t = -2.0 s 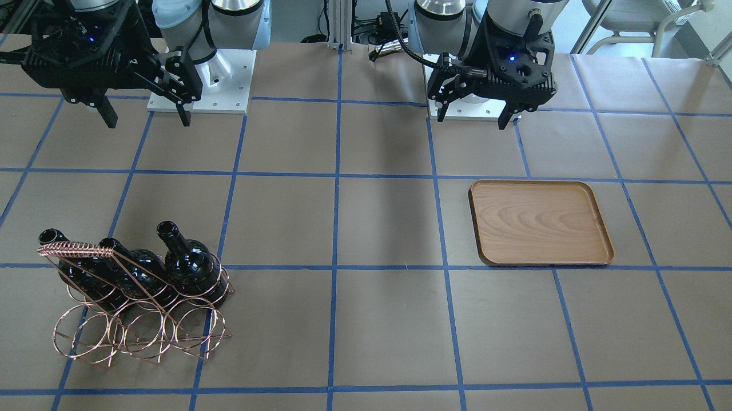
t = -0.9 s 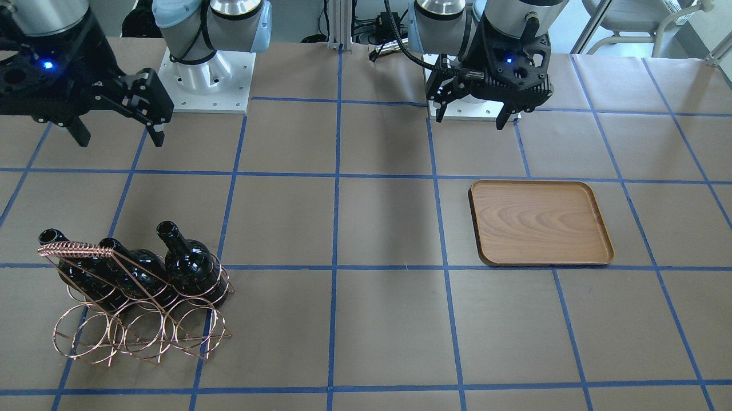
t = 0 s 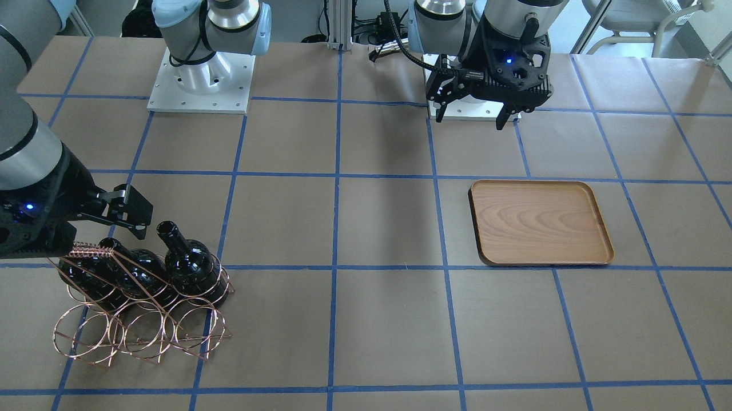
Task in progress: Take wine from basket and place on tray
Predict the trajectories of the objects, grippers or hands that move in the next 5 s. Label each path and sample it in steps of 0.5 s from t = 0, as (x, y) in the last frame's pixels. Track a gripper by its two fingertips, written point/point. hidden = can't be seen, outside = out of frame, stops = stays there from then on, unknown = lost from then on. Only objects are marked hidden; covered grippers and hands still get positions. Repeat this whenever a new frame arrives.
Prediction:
dark wine bottle: (140, 273) (140, 273) (140, 273) (138, 270) (124, 251) (107, 193) (153, 178) (210, 169) (268, 161) (315, 183) (350, 197)
robot's right gripper: (138, 231)/(72, 233) (142, 242)/(83, 245) (134, 246)/(98, 249) (124, 245)/(102, 247) (95, 210)/(69, 211) (80, 143)/(52, 143) (119, 91)/(94, 90) (190, 90)/(169, 88) (271, 120)/(252, 118) (328, 151)/(310, 148) (364, 164)/(346, 161)

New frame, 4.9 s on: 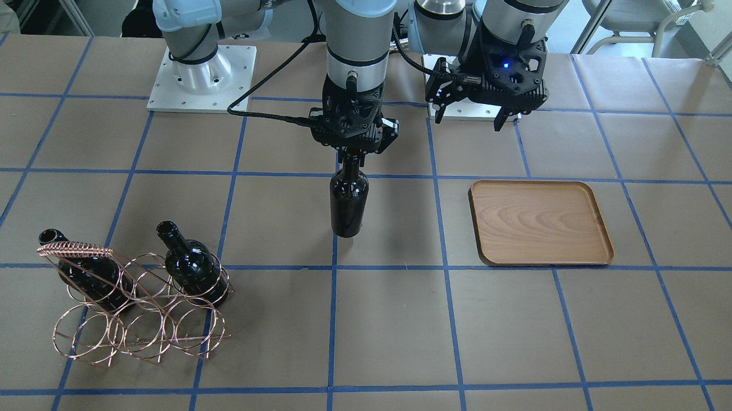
dark wine bottle: (349, 199) (354, 193) (359, 177) (362, 168) stops
robot's left gripper: (493, 128)/(439, 121) (512, 129)/(457, 124) (544, 130)/(489, 129) (546, 127)/(491, 125) (545, 125)/(490, 124) (545, 126)/(490, 125) (533, 129)/(479, 126) (458, 126)/(405, 119) (390, 136)/(341, 126) (382, 147)/(338, 137) (385, 141)/(349, 132)
robot's right gripper: (359, 163)/(341, 160) (367, 160)/(350, 157) (371, 140)/(354, 137) (378, 134)/(361, 132) (382, 136)/(365, 134) (384, 126)/(349, 123) (337, 114)/(283, 110) (229, 104)/(167, 100) (196, 103)/(130, 99) (192, 105)/(126, 100) (189, 104)/(122, 99)

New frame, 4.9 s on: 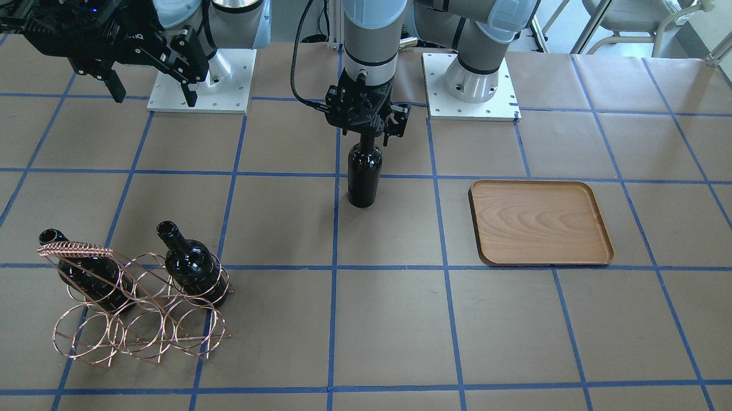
dark wine bottle: (365, 169) (361, 169) (357, 169) (366, 171) (451, 182) (519, 190) (548, 193) (564, 196) stops
robot's left gripper: (385, 144)/(345, 134) (382, 139)/(356, 133) (368, 139)/(353, 134) (376, 138)/(360, 133) (467, 143)/(449, 138) (581, 153)/(562, 149) (606, 160)/(590, 155) (608, 167)/(591, 163) (608, 169)/(592, 165) (606, 173)/(590, 168) (618, 170)/(583, 162)
robot's right gripper: (191, 104)/(125, 99) (184, 104)/(116, 97) (181, 81)/(112, 75) (184, 75)/(115, 68) (193, 80)/(127, 75) (198, 67)/(132, 64) (198, 63)/(131, 59) (198, 60)/(131, 57) (199, 57)/(132, 54) (204, 58)/(138, 56) (206, 58)/(141, 57)

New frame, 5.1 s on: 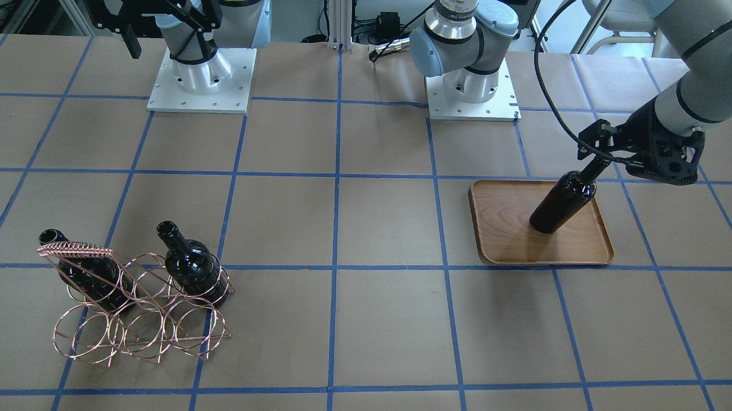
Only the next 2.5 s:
robot's left gripper: (622, 165)/(581, 157) (619, 141)/(569, 135) (569, 128)/(514, 129) (513, 106)/(456, 102) (520, 82)/(463, 80) (519, 85)/(462, 82)

